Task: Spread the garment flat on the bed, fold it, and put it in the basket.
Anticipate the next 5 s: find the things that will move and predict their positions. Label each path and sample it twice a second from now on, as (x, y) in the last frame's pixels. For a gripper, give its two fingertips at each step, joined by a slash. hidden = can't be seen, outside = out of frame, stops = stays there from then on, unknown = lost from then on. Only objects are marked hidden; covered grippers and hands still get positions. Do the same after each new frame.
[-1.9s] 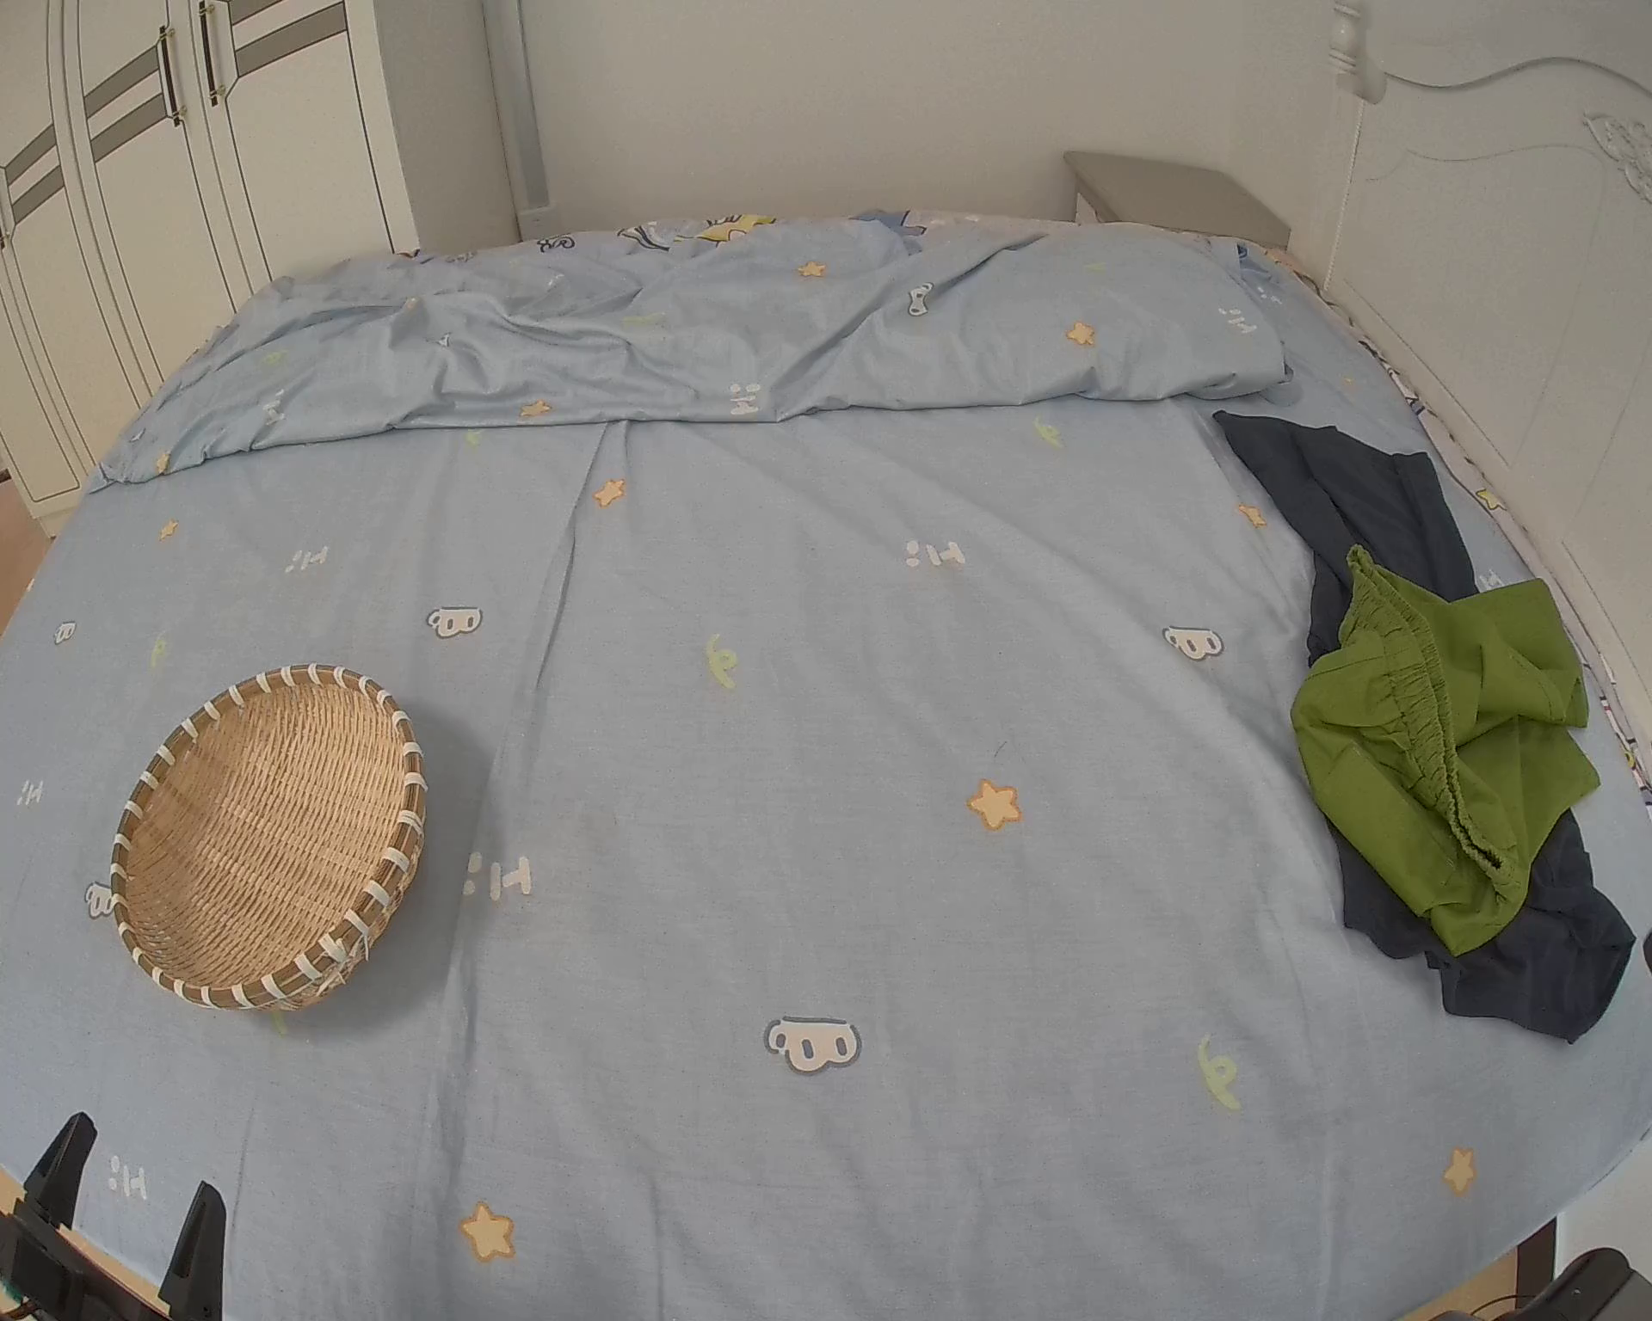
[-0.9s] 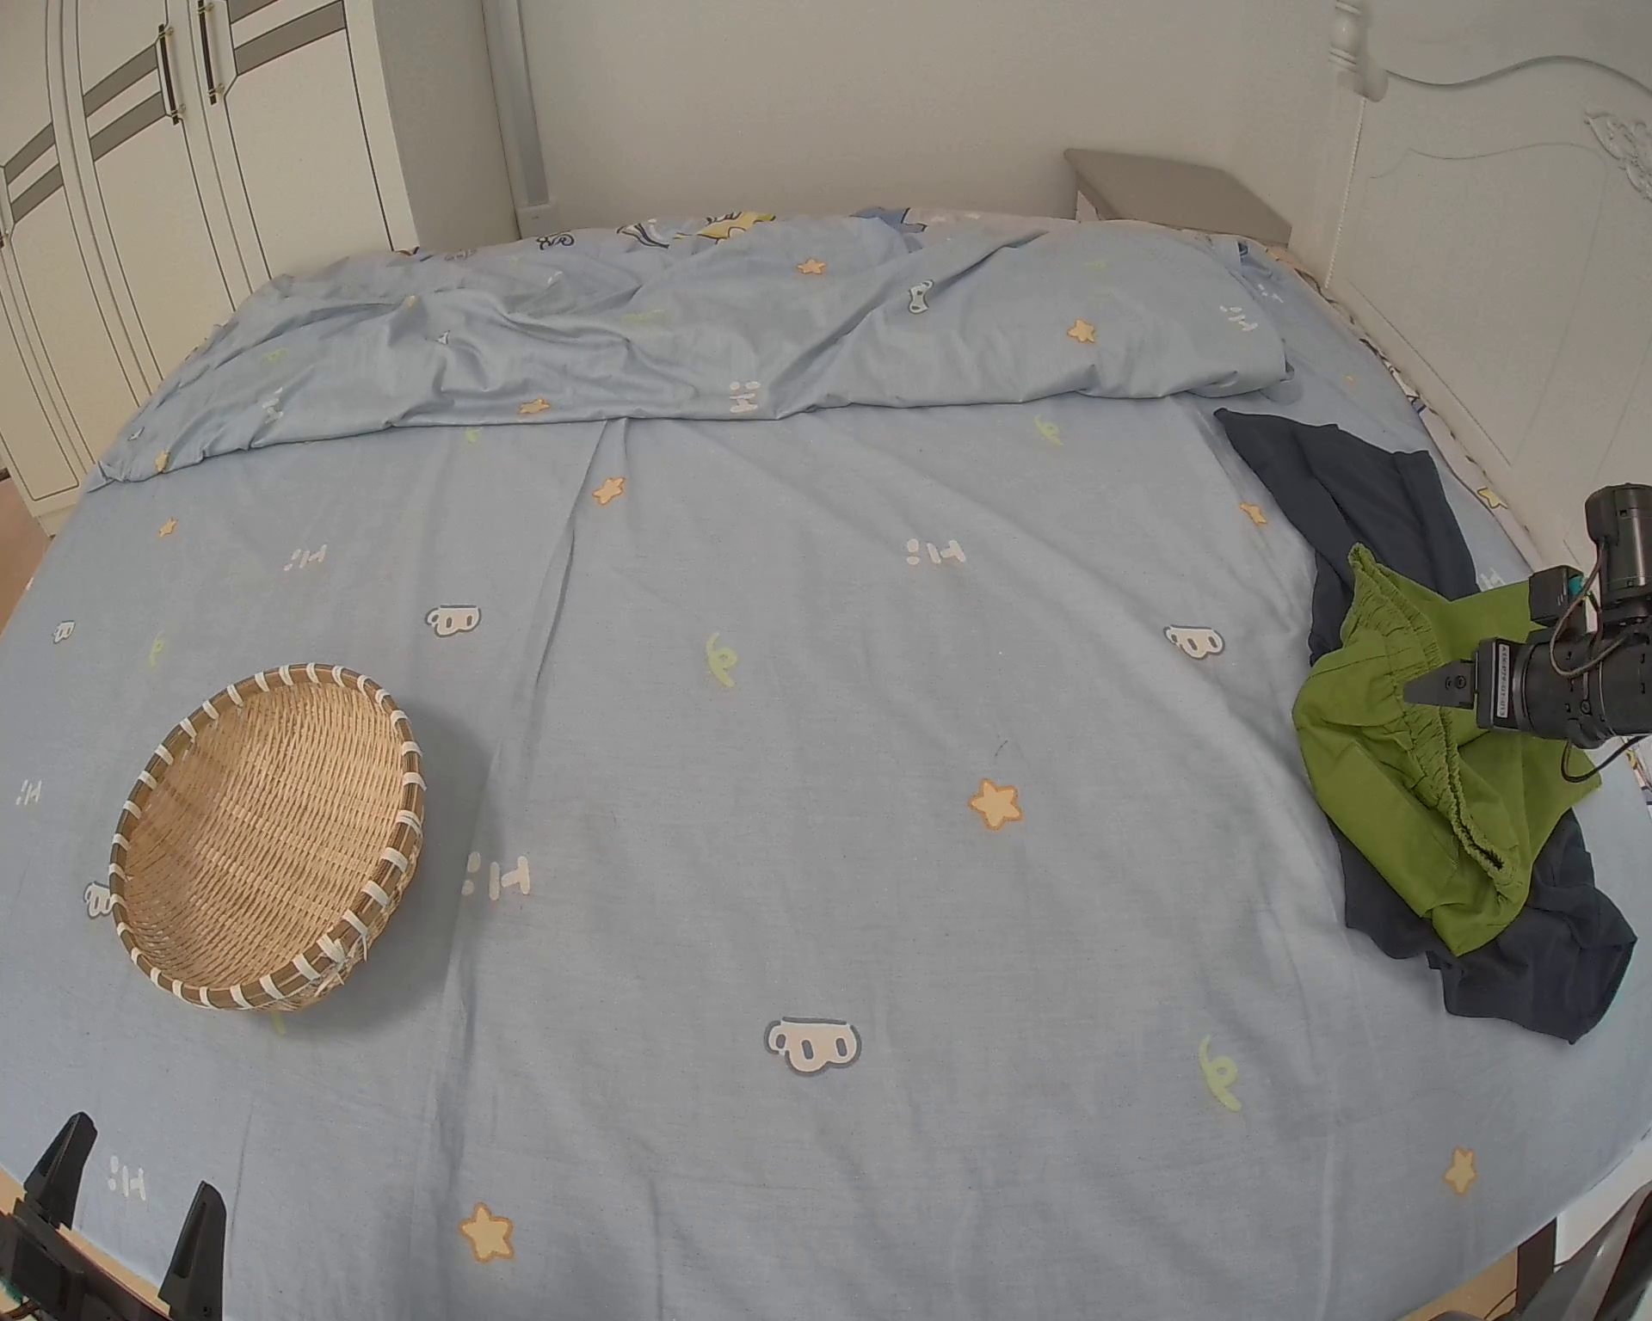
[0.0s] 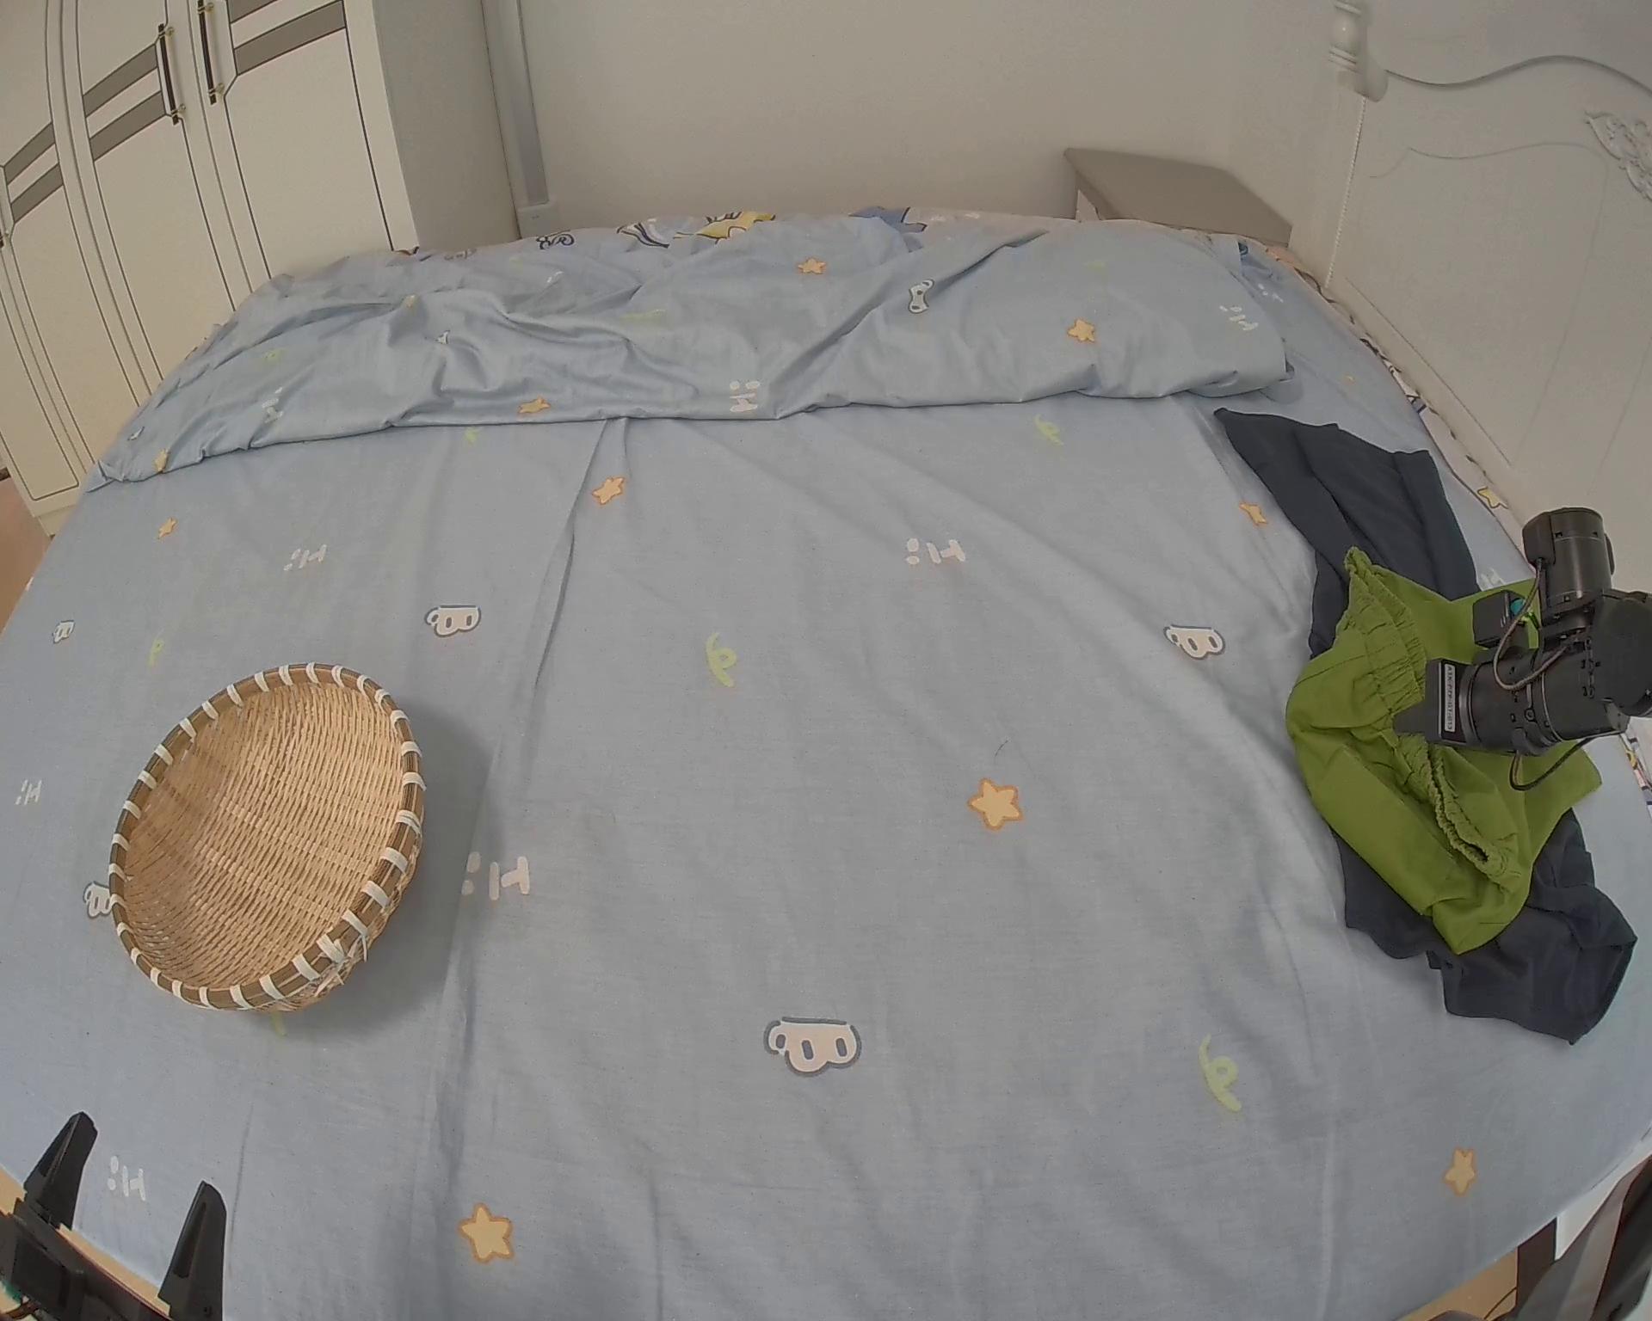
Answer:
green shorts: (1435, 748) (1433, 753) (1322, 823) (1147, 899) (998, 957) (963, 944) stops
robot's left gripper: (82, 1109)/(202, 1181) (82, 1109)/(201, 1181) (82, 1109)/(201, 1181) (82, 1109)/(202, 1181) (85, 1110)/(205, 1184) (24, 1057)/(136, 1145) (188, 986)/(269, 1063) (448, 1051)/(519, 1081) (501, 1123)/(566, 1145) (573, 1095)/(637, 1112) (602, 1130)/(611, 1131)
robot's right gripper: (1389, 727)/(1398, 728) (1327, 712)/(1336, 713) (1111, 706)/(1126, 706) (692, 737)/(716, 734) (566, 895)/(760, 845) (630, 951)/(815, 897) (859, 910)/(1010, 890) (1189, 823)/(1256, 848) (1250, 832)/(1303, 859) (1247, 849)/(1301, 872) (1242, 862)/(1297, 884)

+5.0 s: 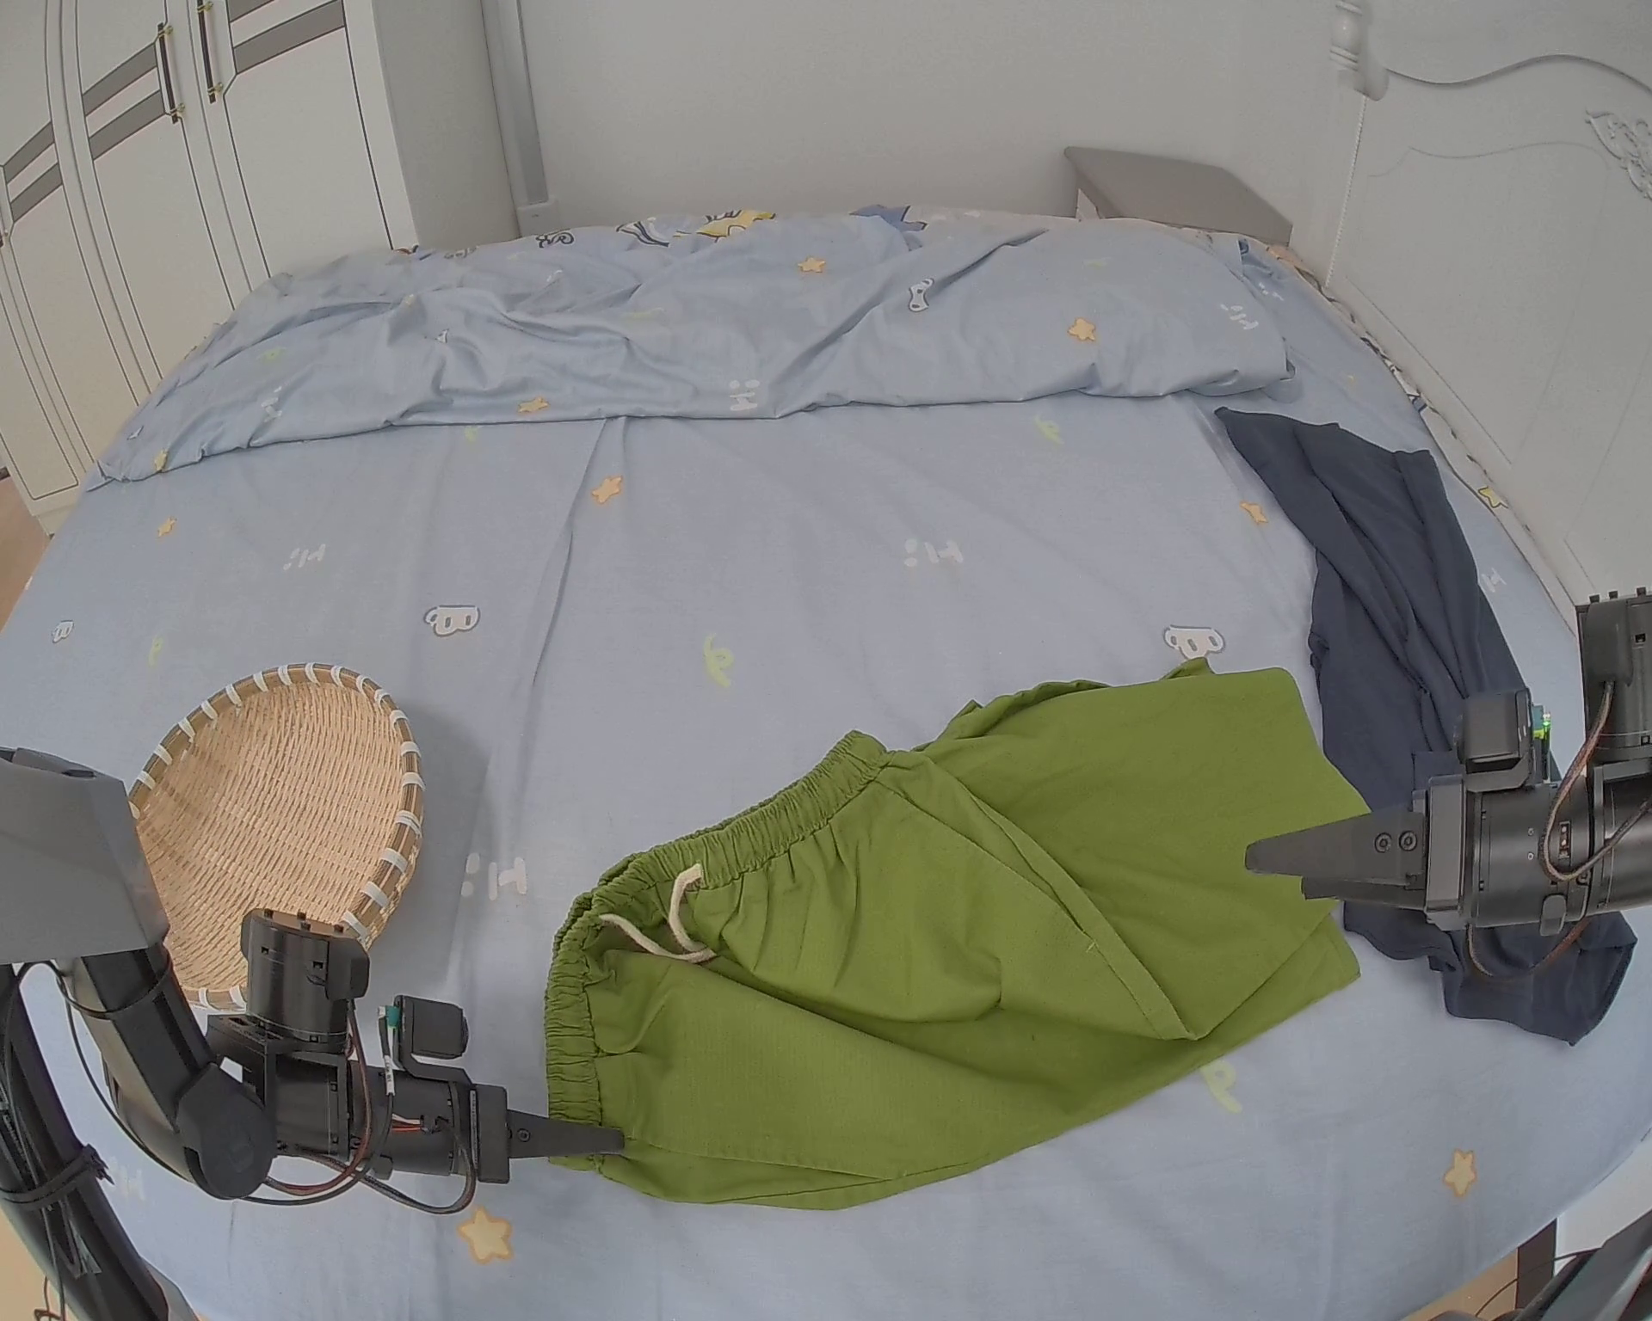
green shorts: (963, 944) (934, 955) (928, 957) (926, 957) (925, 957) (924, 966) (924, 980) (923, 1006) (921, 1071) (917, 1100) (916, 1104)
robot's left gripper: (602, 1130)/(611, 1131) (509, 1122)/(512, 1121) (492, 1122)/(495, 1121) (492, 1113)/(495, 1112) (492, 1111)/(495, 1110) (492, 1110)/(496, 1110) (491, 1111)/(495, 1110) (473, 1150)/(476, 1147) (457, 1210)/(461, 1207) (441, 1250)/(446, 1250) (427, 1253)/(469, 1253)
robot's right gripper: (1242, 862)/(1297, 884) (1267, 905)/(1326, 933) (1271, 1001)/(1323, 1015) (1243, 1028)/(1294, 1049) (1229, 1012)/(1263, 1048) (1229, 1008)/(1261, 1041) (1258, 1034)/(1261, 1038) (1286, 1068)/(1290, 1071) (1292, 1169)/(1296, 1169) (1283, 1194)/(1288, 1194) (1260, 1217)/(1289, 1216)

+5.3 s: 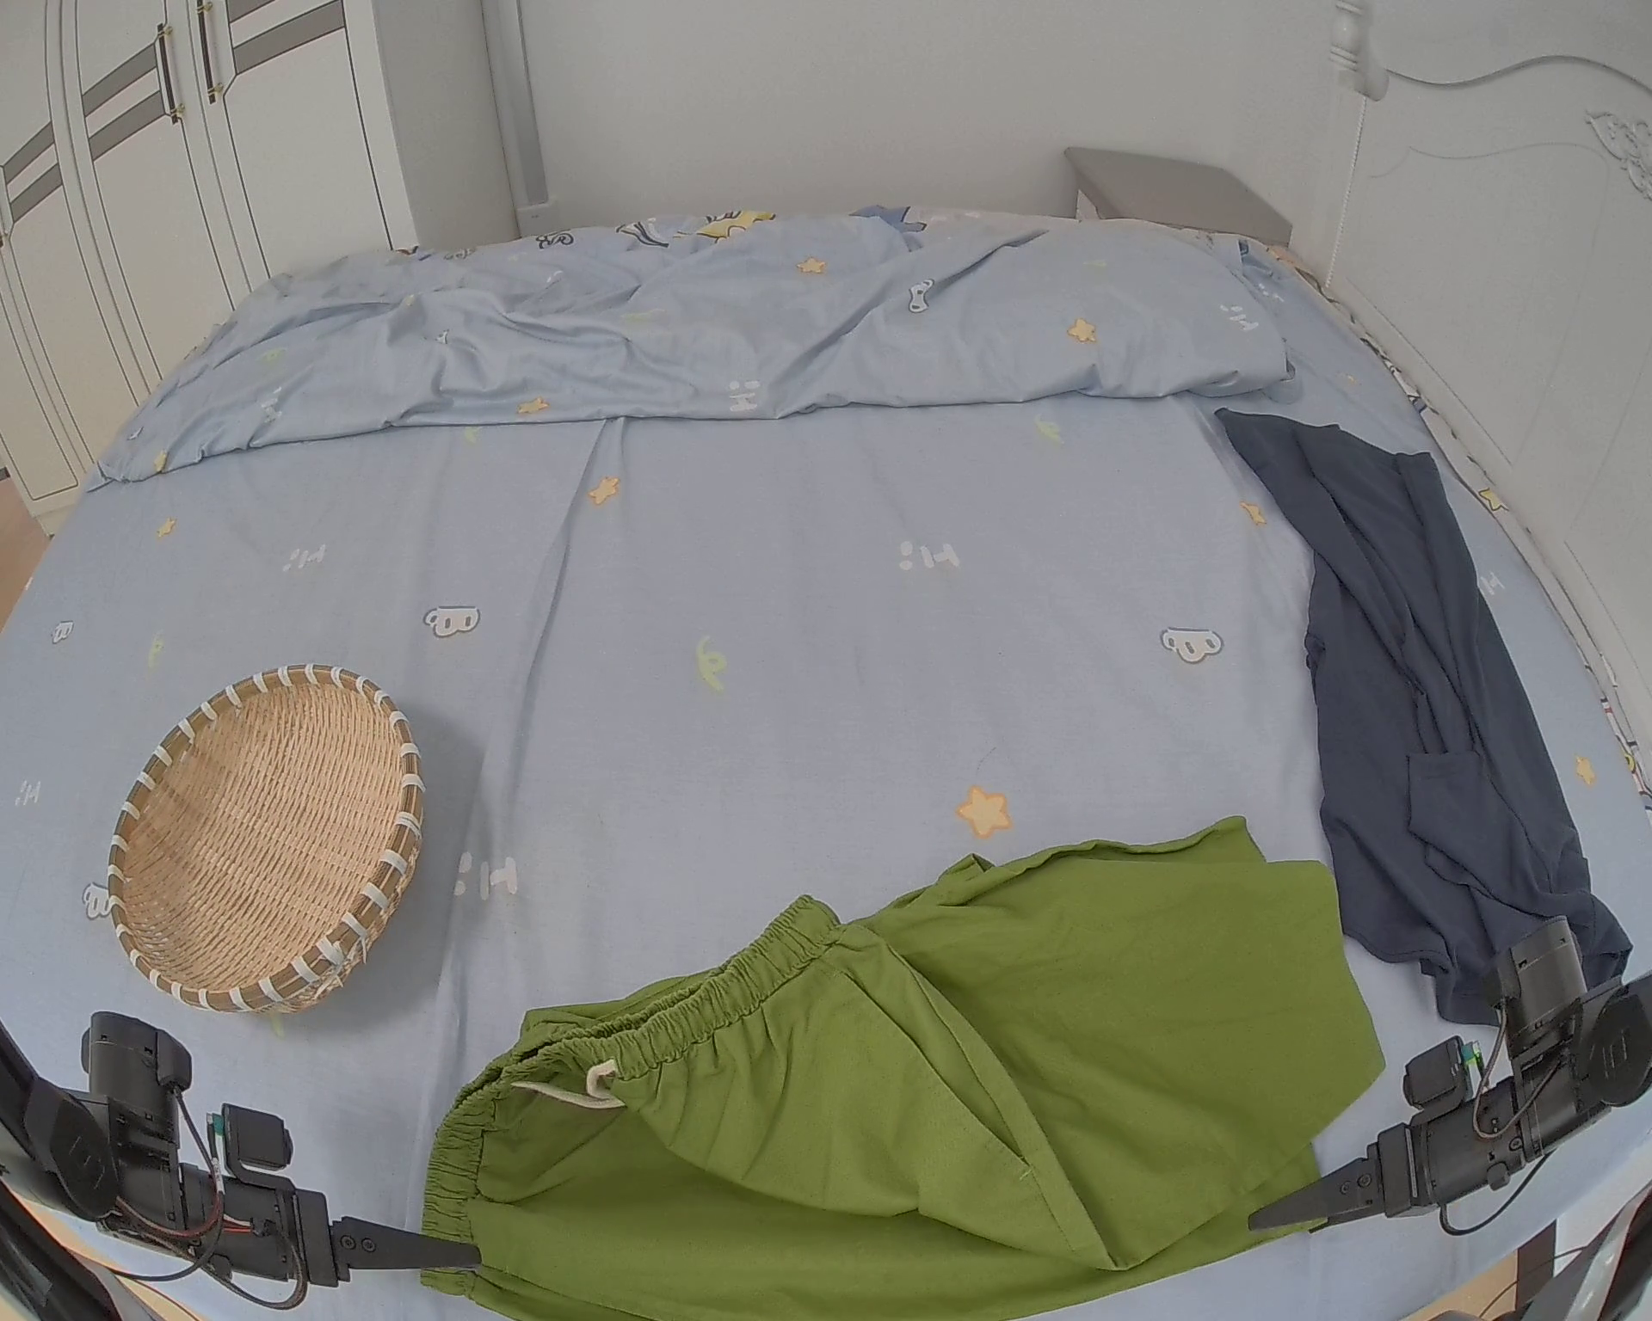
green shorts: (919, 1104) (919, 1104) (919, 1104) (919, 1104) (918, 1103) (915, 1099) (912, 1095) (882, 1056) (859, 1033) stops
robot's left gripper: (420, 1246)/(467, 1248) (349, 1126)/(399, 1121) (410, 794)/(509, 822) (650, 779)/(762, 827) (736, 873)/(845, 930) (771, 931)/(859, 985) (785, 927)/(795, 933) (607, 777)/(617, 778) (533, 744)/(543, 744) stops
robot's right gripper: (1247, 1224)/(1301, 1221) (1289, 1186)/(1340, 1182) (1376, 920)/(1426, 912) (1320, 896)/(1402, 860) (1304, 911)/(1385, 872) (1298, 905)/(1380, 868) (1296, 907)/(1379, 870) (1278, 825)/(1358, 799) (1302, 868)/(1371, 860) (1301, 903)/(1370, 897) (1259, 945)/(1325, 934)

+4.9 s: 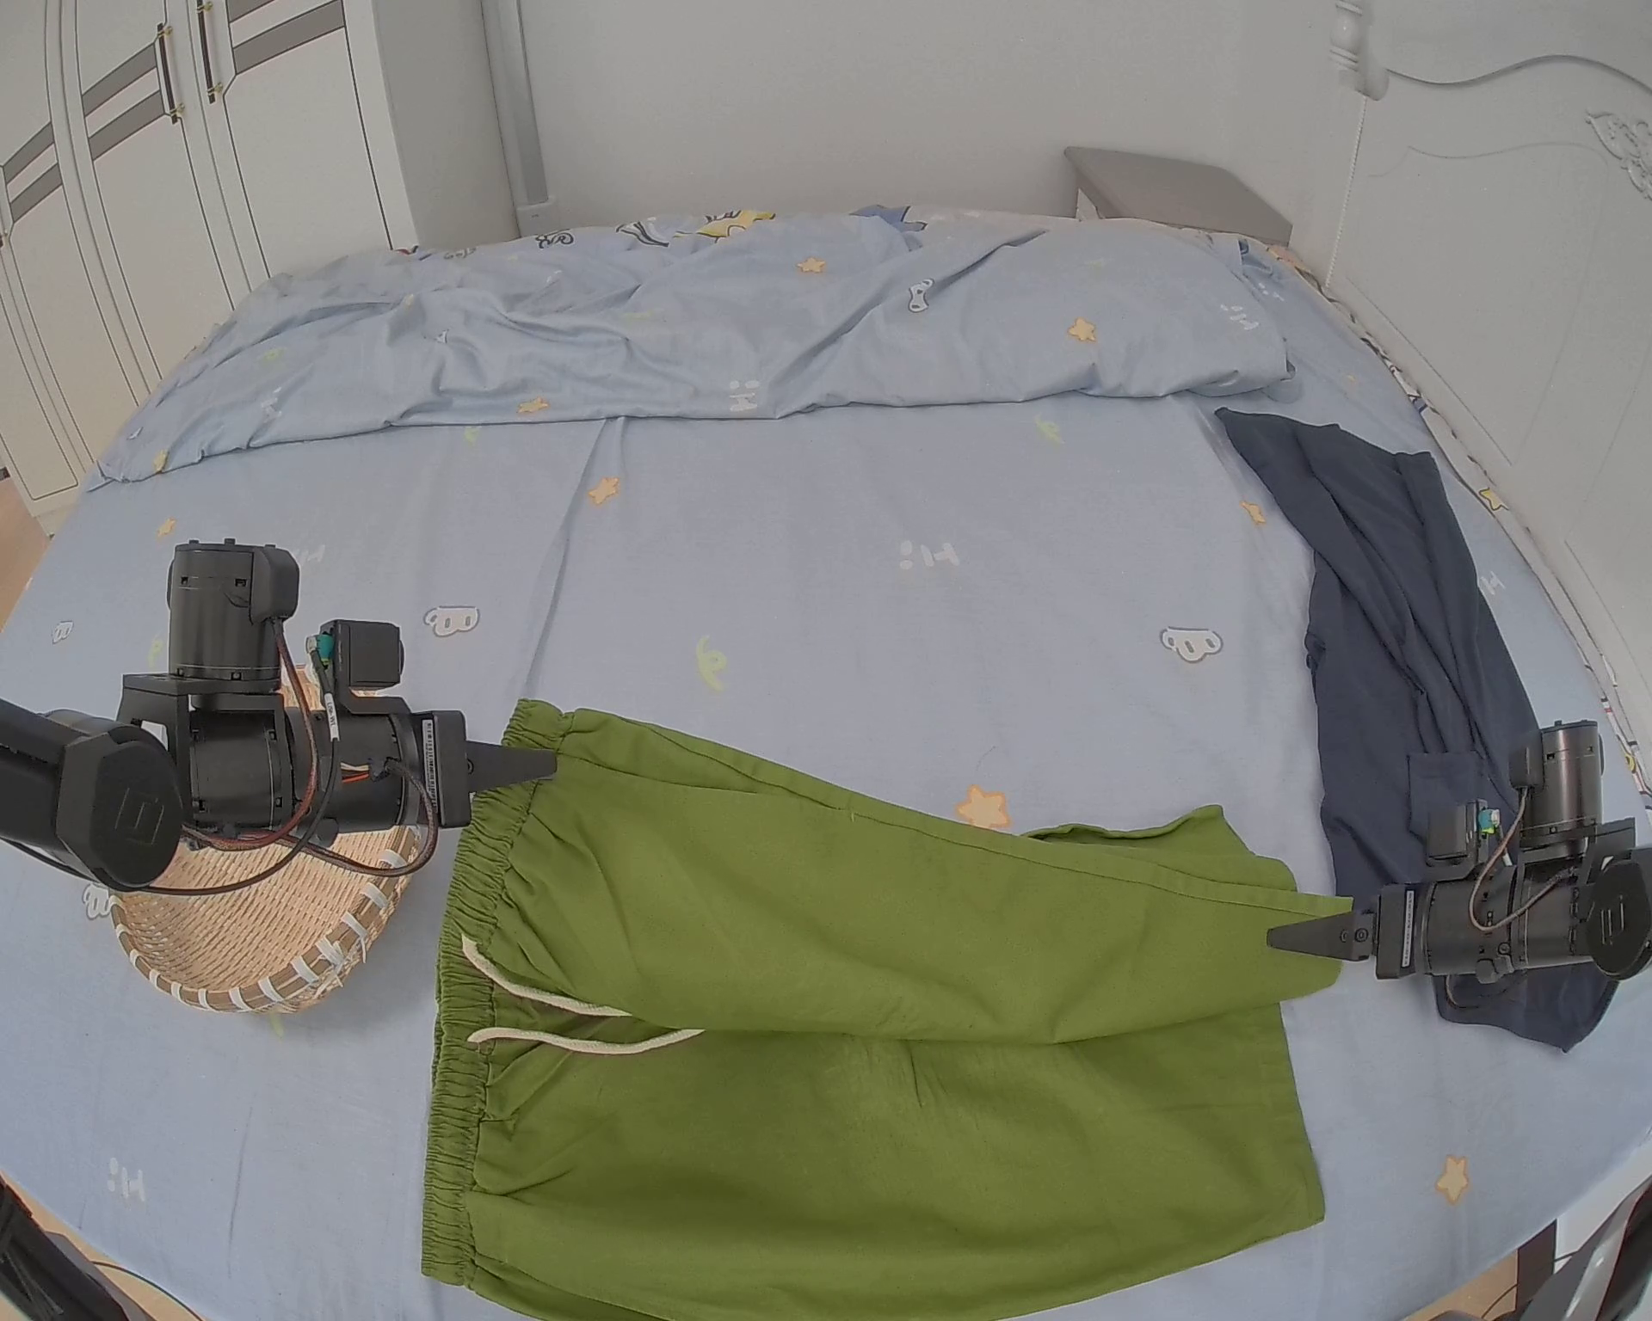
green shorts: (857, 1032) (857, 1032) (864, 1014) (875, 965) (890, 948) (885, 955) (877, 937) (867, 911) (861, 900) (856, 903) (854, 917)
robot's left gripper: (532, 752)/(542, 752) (533, 757)/(543, 757) (515, 734)/(525, 734) (470, 687)/(479, 687) (460, 683)/(469, 682) (461, 684)/(470, 683) (450, 653)/(459, 652) (449, 641)/(457, 640) (459, 618)/(468, 617) (473, 618)/(482, 617) (457, 607)/(525, 600)
robot's right gripper: (1264, 939)/(1331, 928) (1294, 926)/(1298, 926) (1329, 862)/(1333, 861) (1332, 685)/(1337, 685) (1390, 643)/(1393, 642) (1360, 680)/(1364, 679) (1278, 609)/(1283, 609) (1211, 536)/(1216, 536) (1167, 525)/(1174, 526) (1170, 558)/(1175, 559) (1115, 568)/(1198, 576)

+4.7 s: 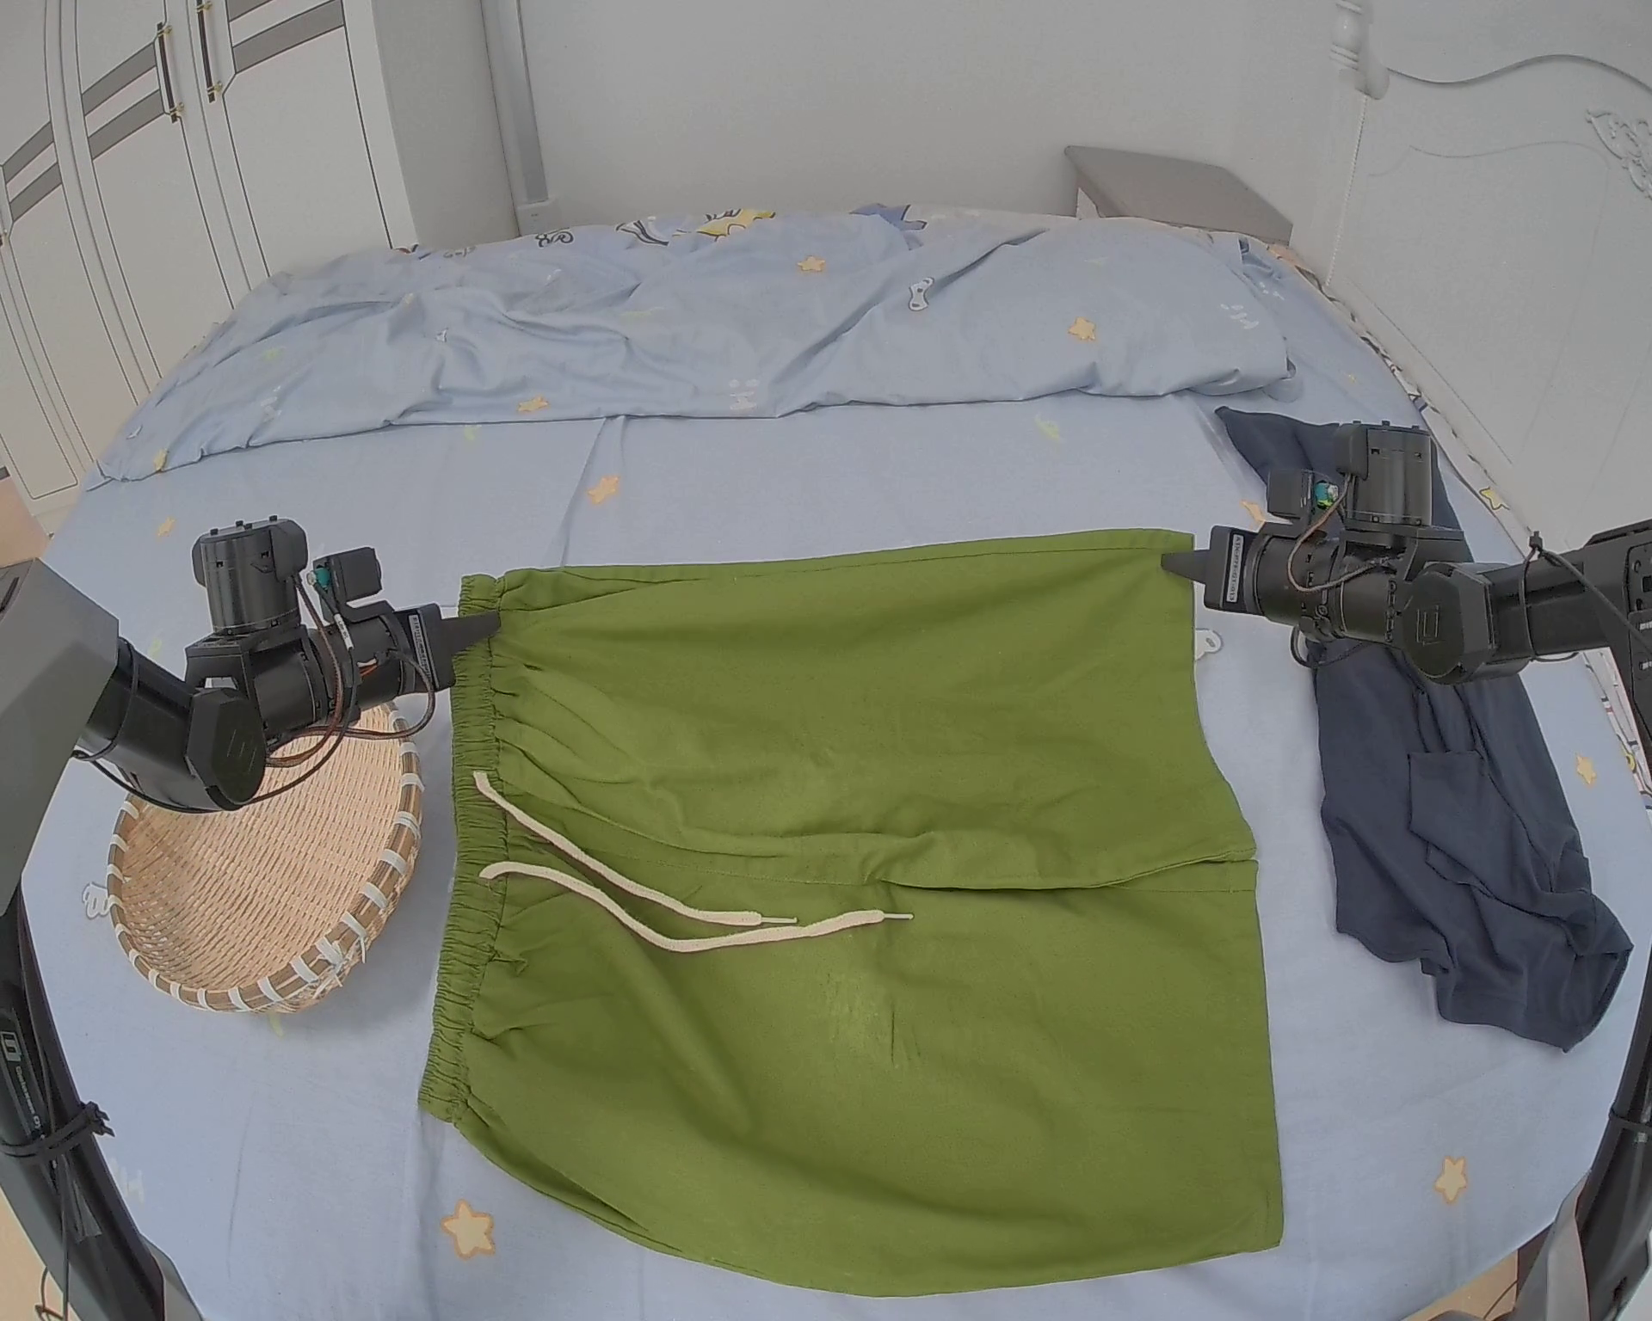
green shorts: (854, 906) (854, 925) (854, 929) (854, 929) (854, 929) (854, 929) (854, 929) (854, 929) (854, 936) (854, 943) (854, 950)
robot's left gripper: (476, 615)/(484, 614) (457, 604)/(535, 596) (444, 650)/(522, 626) (407, 986)/(484, 971) (426, 1143)/(487, 1133) (428, 1149)/(496, 1142) (443, 1098)/(506, 1092) (435, 1089)/(468, 1081) (436, 1131)/(440, 1129) (411, 1154)/(415, 1154) (411, 1153)/(414, 1152)
robot's right gripper: (1162, 565)/(1176, 566) (1115, 567)/(1198, 576) (1157, 628)/(1241, 646) (1217, 846)/(1298, 851) (1254, 902)/(1331, 897) (1257, 901)/(1334, 895) (1256, 902)/(1333, 896) (1253, 904)/(1330, 897) (1252, 937)/(1329, 928) (1232, 1159)/(1304, 1135) (1199, 1228)/(1269, 1204)

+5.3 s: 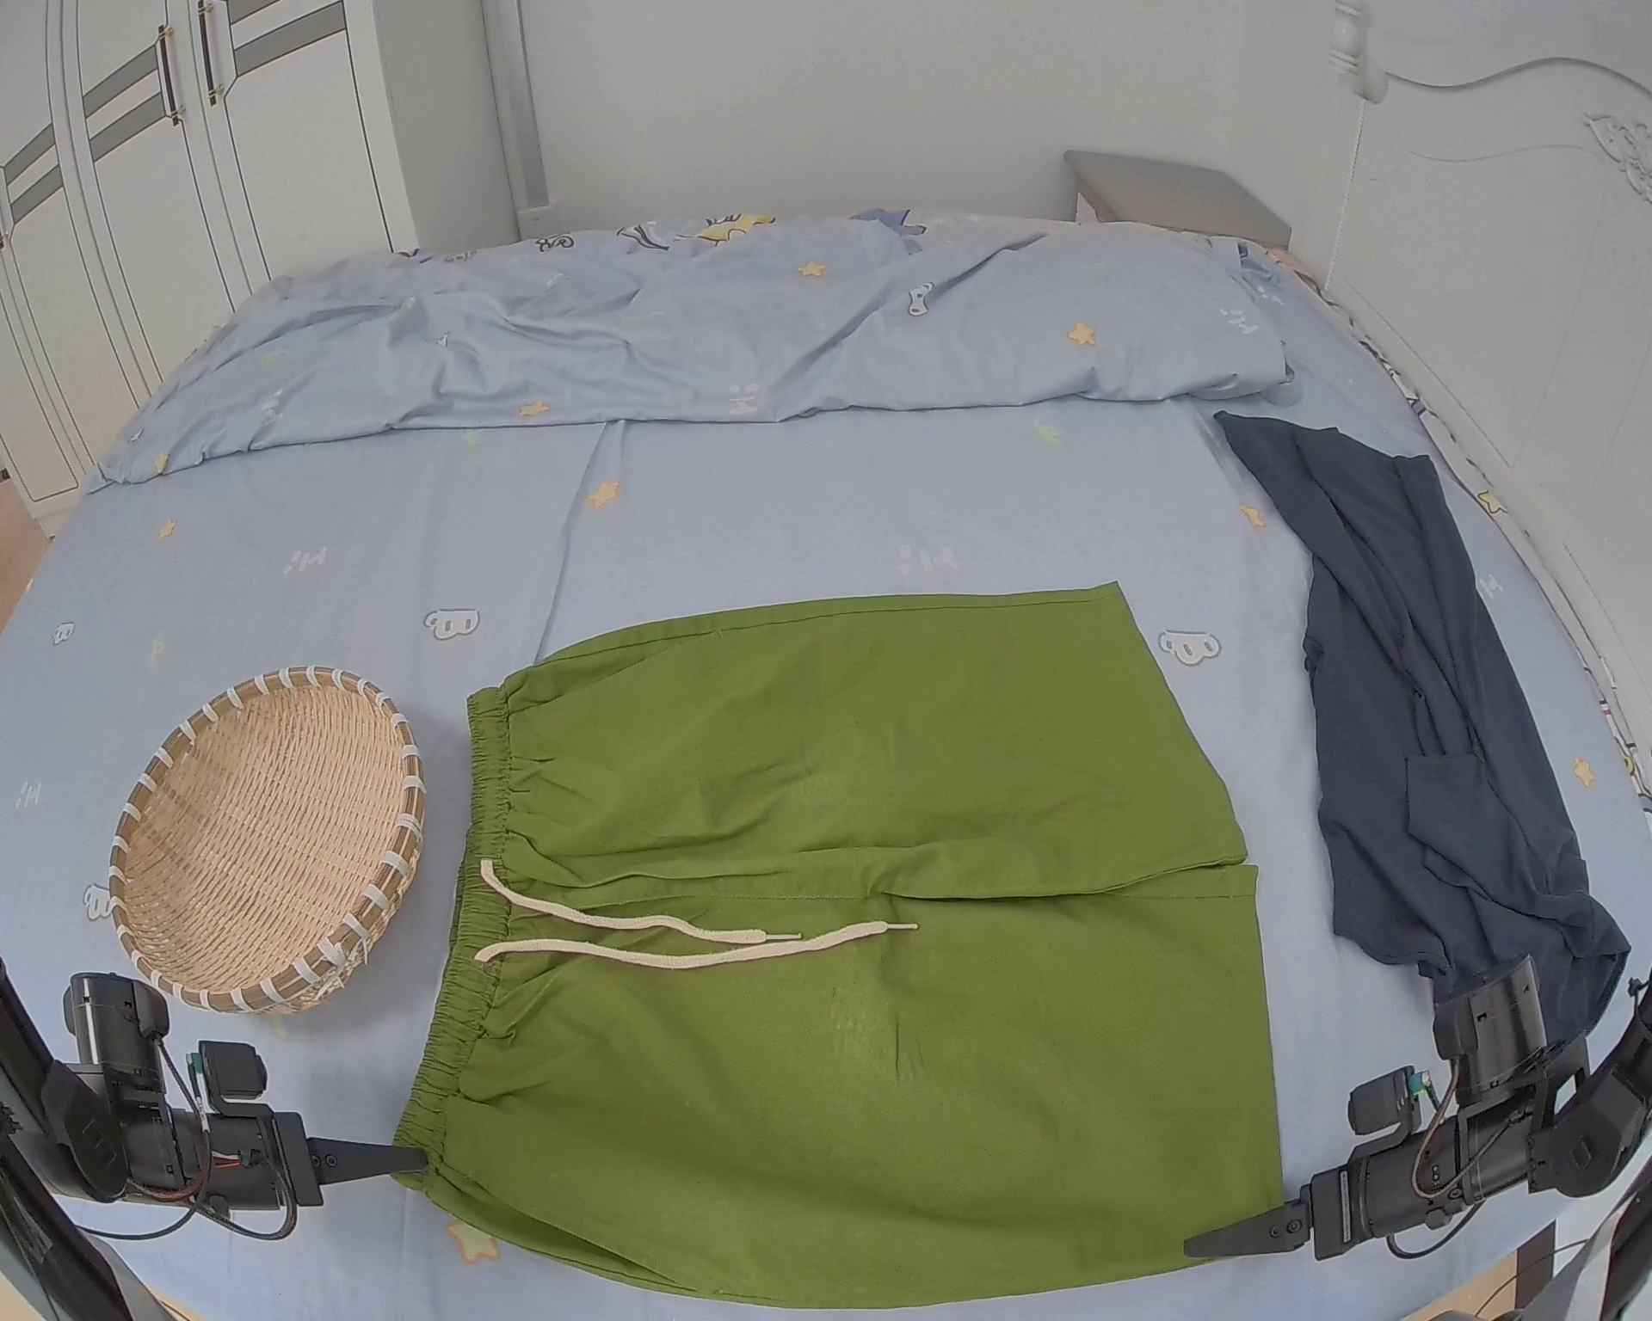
green shorts: (854, 950) (854, 950) (854, 950) (854, 950) (857, 960) (859, 973) (863, 915) (867, 824) (867, 771) (867, 743) (865, 733)
robot's left gripper: (411, 1153)/(414, 1152) (410, 1151)/(414, 1151) (407, 1150)/(410, 1149) (404, 1149)/(408, 1148) (407, 1169)/(410, 1168) (385, 1203)/(389, 1202) (362, 1075)/(364, 1070) (380, 788)/(383, 780) (416, 697)/(419, 688) (388, 694)/(391, 685) (396, 684)/(400, 676)
robot's right gripper: (1178, 1258)/(1247, 1231) (1165, 1265)/(1232, 1240) (1182, 1262)/(1236, 1245) (1230, 1259)/(1235, 1257) (1244, 1269)/(1250, 1267) (1287, 1279)/(1293, 1276) (1304, 1067)/(1310, 1067) (1308, 742)/(1313, 746) (1257, 577)/(1263, 584) (1201, 516)/(1207, 522) (1179, 510)/(1186, 516)

